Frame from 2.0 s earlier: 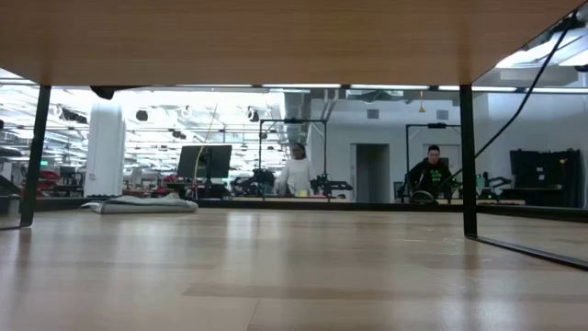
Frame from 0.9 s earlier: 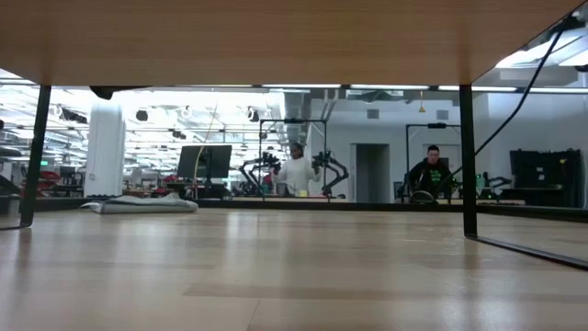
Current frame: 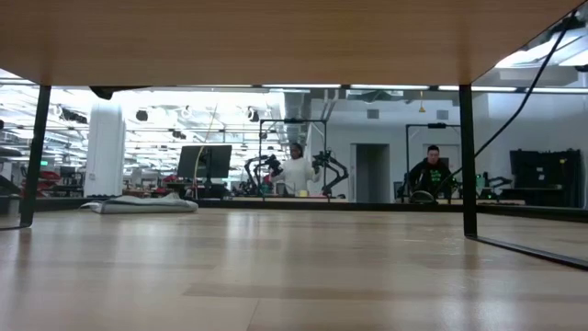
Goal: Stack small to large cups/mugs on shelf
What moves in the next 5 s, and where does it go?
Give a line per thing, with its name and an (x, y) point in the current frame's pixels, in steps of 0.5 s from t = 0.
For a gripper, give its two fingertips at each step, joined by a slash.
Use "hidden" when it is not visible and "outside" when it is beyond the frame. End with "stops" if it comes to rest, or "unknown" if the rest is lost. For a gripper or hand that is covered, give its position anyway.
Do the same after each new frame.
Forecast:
left gripper: outside outside outside outside outside outside outside outside (150, 86)/(146, 86) (145, 94)/(141, 94) (149, 110)/(145, 110)
right gripper: outside outside outside outside outside outside outside outside (414, 92)/(418, 93) (435, 108)/(439, 109) (445, 116)/(448, 119)

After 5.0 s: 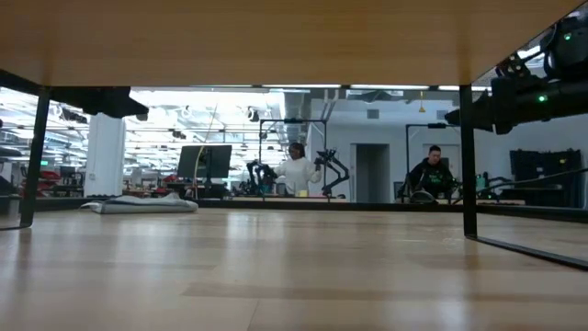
right gripper: (445, 116)/(448, 119) (450, 118)/(454, 120) (452, 112)/(455, 116) (452, 108)/(454, 113) (452, 104)/(454, 109) stops

